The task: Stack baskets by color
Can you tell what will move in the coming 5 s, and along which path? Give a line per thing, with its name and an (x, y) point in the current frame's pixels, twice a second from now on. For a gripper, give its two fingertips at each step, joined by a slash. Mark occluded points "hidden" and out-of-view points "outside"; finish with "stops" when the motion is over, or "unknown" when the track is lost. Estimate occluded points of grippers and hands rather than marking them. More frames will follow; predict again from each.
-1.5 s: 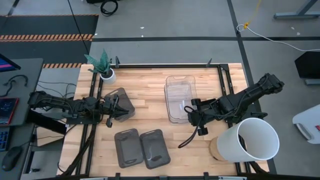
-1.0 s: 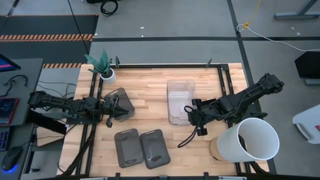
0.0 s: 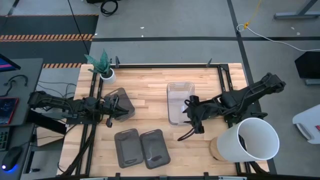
robot's right gripper: (184, 122)/(183, 113) (182, 121)/(181, 111) (179, 125)/(178, 115) (176, 127)/(175, 117) (190, 116)/(189, 107) (194, 113)/(194, 103) (204, 96)/(206, 86) (205, 98)/(206, 88) (205, 108)/(204, 99) (205, 114)/(204, 106) (203, 115)/(201, 109)

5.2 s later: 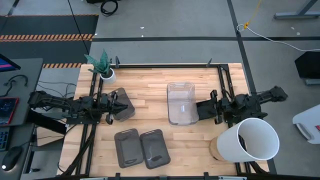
dark gray plastic basket: (119, 105) (119, 105) (119, 105) (119, 105) (119, 105) (119, 105) (119, 105) (119, 104) (120, 102) (121, 111) (121, 129)
robot's left gripper: (128, 106)/(128, 107) (128, 105)/(128, 106) (131, 107)/(131, 107) (131, 117)/(131, 117) (132, 121)/(132, 121) (126, 115)/(128, 118) (126, 113)/(128, 118) (125, 116)/(127, 119) (125, 118)/(125, 118) (129, 125)/(129, 125) (121, 148)/(121, 149)
robot's right gripper: (201, 109)/(200, 104) (199, 91)/(199, 88) stops

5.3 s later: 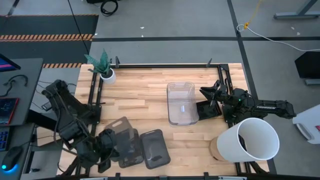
dark gray plastic basket: (121, 139) (125, 144) (124, 144) stops
dark gray plastic basket: (129, 148) (129, 148) (126, 146) (121, 144) stops
robot's left gripper: (118, 155)/(118, 156) (126, 162)/(126, 162) (128, 162)/(128, 162) (126, 161)/(126, 161) (128, 154)/(132, 159) (133, 148)/(136, 153) (145, 131)/(148, 135) (147, 128)/(148, 133) (149, 131)/(151, 135) (150, 132)/(151, 134) (151, 133)/(151, 133)

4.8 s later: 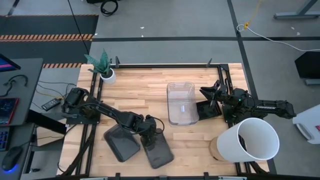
dark gray plastic basket: (157, 148) (149, 145) (140, 142) (129, 138) (122, 135) (121, 138) (123, 144) (124, 146) stops
robot's left gripper: (150, 133)/(150, 134) (152, 130)/(152, 130) (131, 123)/(131, 124) (118, 121)/(118, 121) (109, 121)/(109, 121) (109, 125)/(109, 125) (111, 130)/(111, 130) (113, 133)/(114, 135) (112, 128)/(116, 133) (127, 114)/(128, 117) (124, 109)/(124, 109)

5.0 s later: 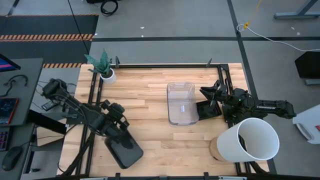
robot's left gripper: (124, 109)/(124, 109) (133, 110)/(133, 110) (139, 102)/(139, 102) (135, 100)/(135, 100) (128, 100)/(128, 100) (129, 103)/(129, 103) stops

